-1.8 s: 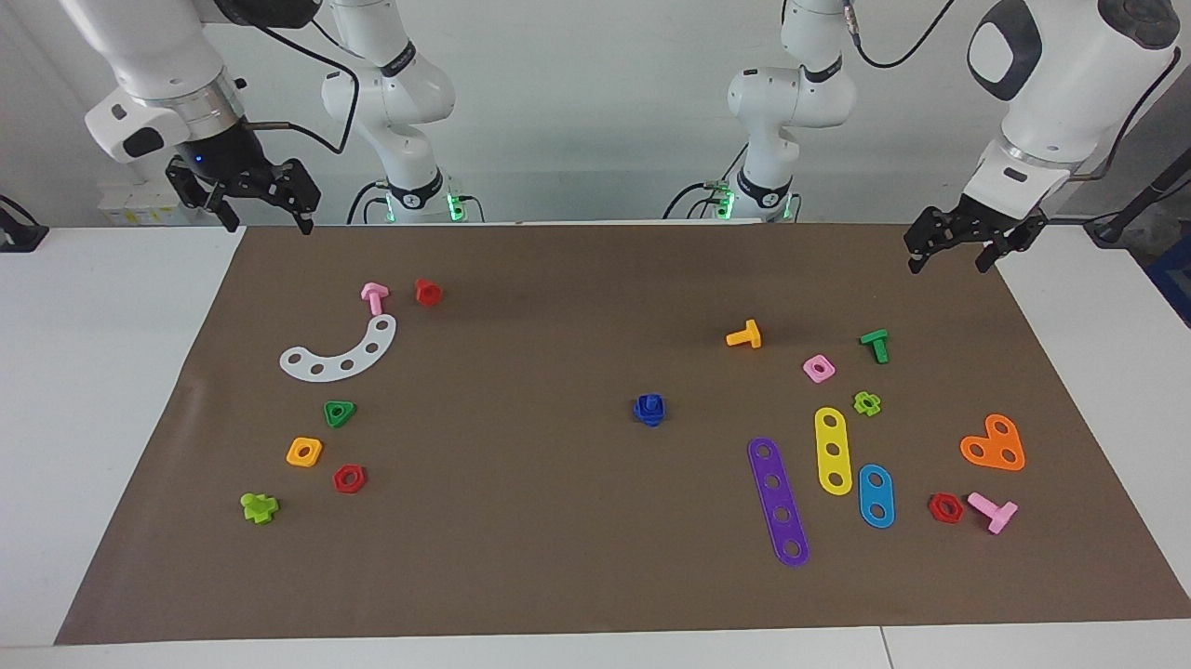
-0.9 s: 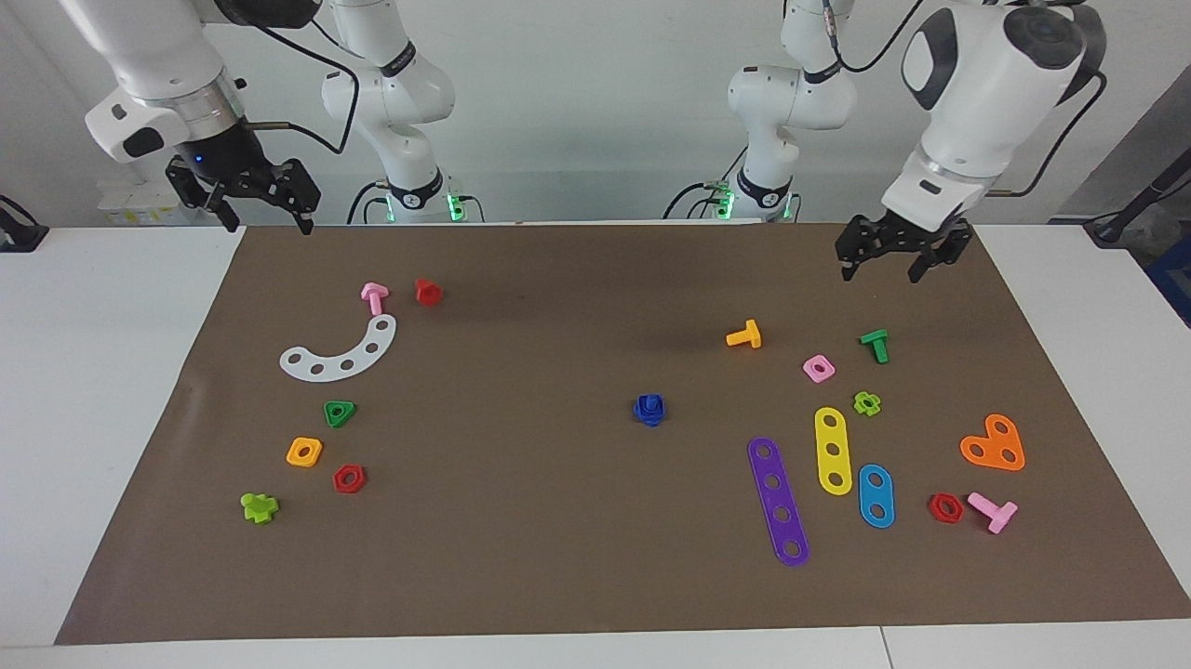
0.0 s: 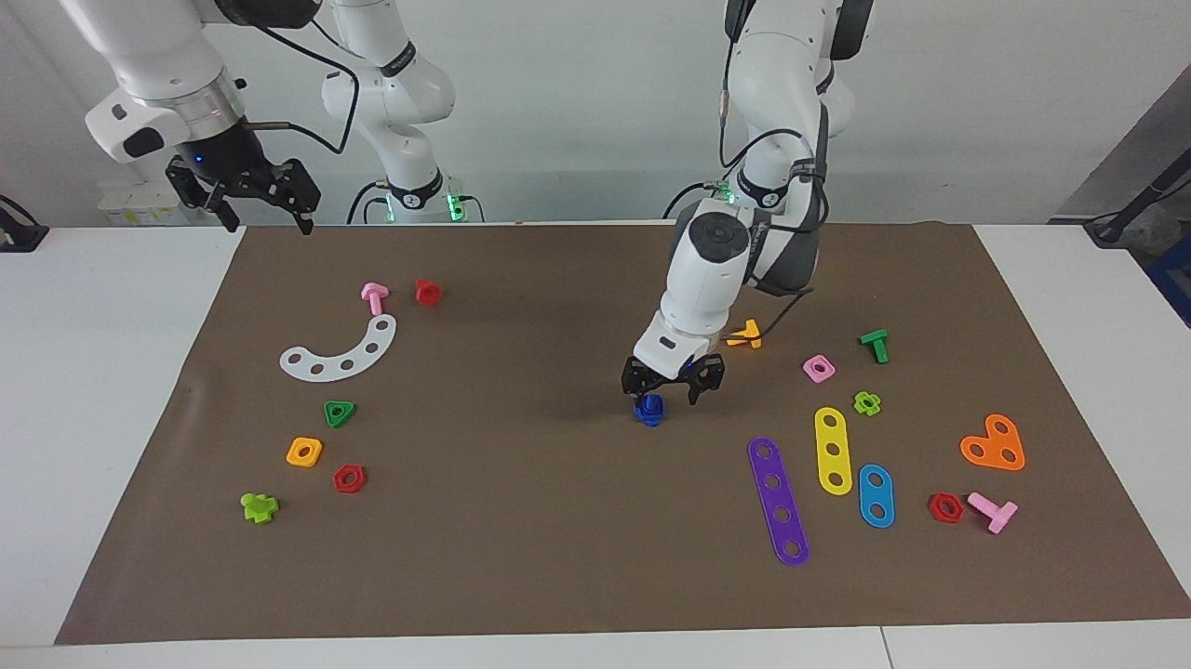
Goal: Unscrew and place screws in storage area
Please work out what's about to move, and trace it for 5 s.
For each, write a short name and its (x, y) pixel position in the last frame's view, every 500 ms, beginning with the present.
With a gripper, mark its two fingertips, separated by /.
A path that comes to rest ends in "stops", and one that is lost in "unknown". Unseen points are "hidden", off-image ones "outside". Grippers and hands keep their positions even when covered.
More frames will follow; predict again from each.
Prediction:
blue square nut: (649, 405) (649, 405) (649, 405) (649, 405) (660, 404) (705, 406) (738, 404) (750, 399) (759, 396) stops
robot's left gripper: (641, 402)/(691, 399) (626, 410)/(673, 412) (630, 408)/(670, 412) (635, 408)/(659, 411) (645, 405)/(670, 408) (696, 408)/(722, 408) (734, 402)/(758, 404) (746, 392)/(772, 396) (760, 394)/(810, 399) (895, 372)/(948, 376) (937, 310)/(996, 316)
robot's right gripper: (236, 226)/(305, 229) (235, 226)/(304, 229) (234, 226)/(303, 229) (234, 227)/(303, 230) (234, 227)/(303, 230) (233, 227)/(302, 230) (264, 228)/(333, 230) (443, 301)/(506, 303) (582, 367)/(640, 369) (631, 417)/(685, 415) (645, 414)/(681, 413)

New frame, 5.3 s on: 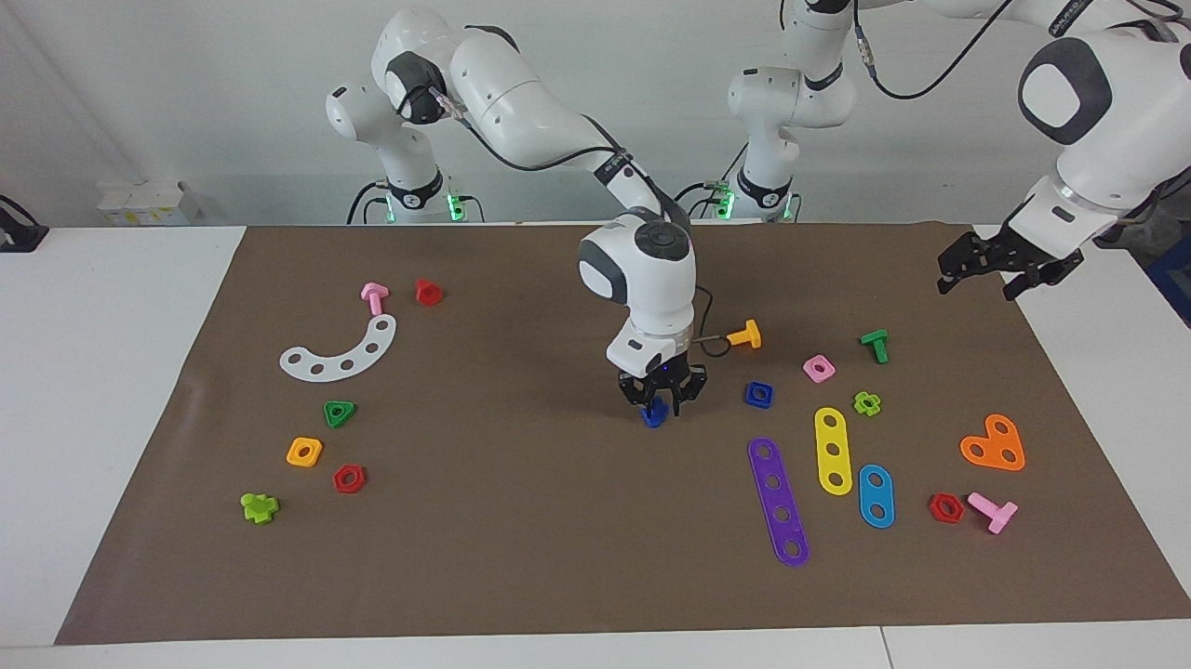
blue triangular-head screw: (653, 413) (653, 413) (647, 414) (577, 418) (405, 412) (385, 412) (378, 411) (387, 416) stops
robot's left gripper: (948, 287)/(1009, 292) (939, 280)/(1003, 279) (935, 286)/(999, 283) (932, 285)/(996, 284) (912, 284)/(974, 283) (917, 279)/(978, 274) (914, 280)/(973, 273) (924, 279)/(983, 271) (916, 279)/(974, 272) (925, 273)/(984, 267) (932, 258)/(993, 252)
robot's right gripper: (648, 415)/(674, 413) (647, 414)/(669, 413) (651, 413)/(661, 413) (580, 422)/(592, 423) (395, 411)/(407, 412) (364, 409)/(375, 409) (370, 409)/(381, 409) (365, 408)/(398, 408) (290, 314)/(352, 317) (215, 227)/(279, 233) (196, 203)/(264, 208)

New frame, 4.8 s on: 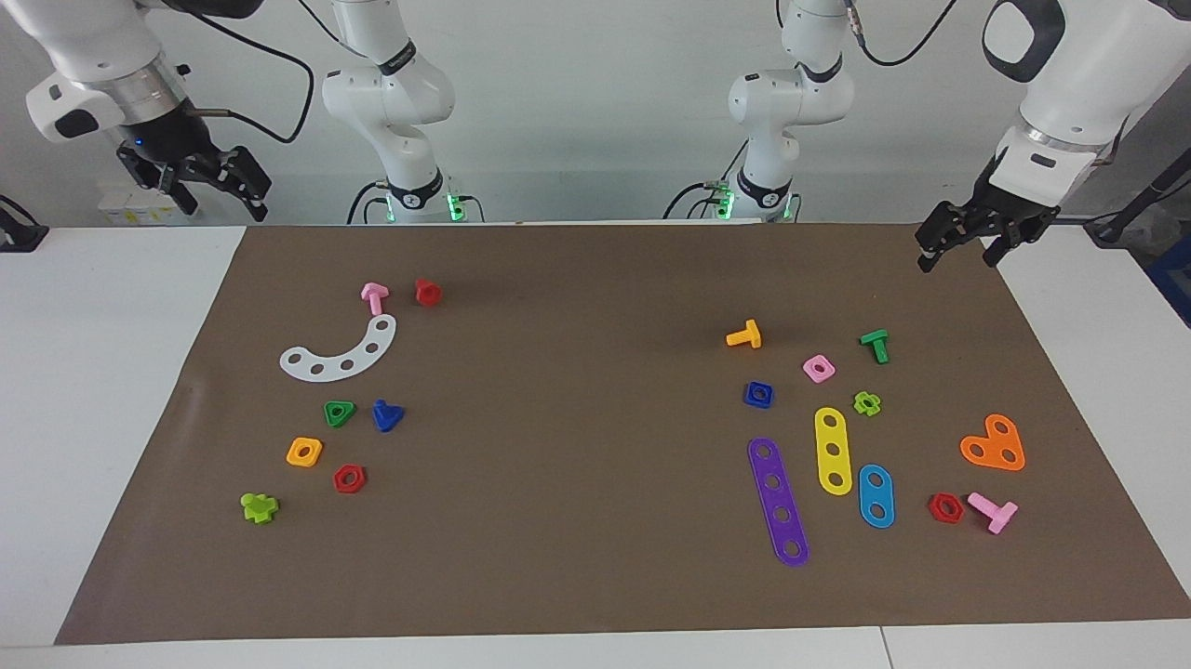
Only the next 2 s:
robot's left gripper: (930, 265)/(990, 259) (940, 243)/(1002, 237) (934, 244)/(996, 239) (920, 247)/(980, 241) (912, 252)/(971, 246)
robot's right gripper: (193, 208)/(259, 215) (212, 208)/(280, 212) (223, 212)/(292, 216) (236, 215)/(305, 220) (235, 216)/(304, 221)

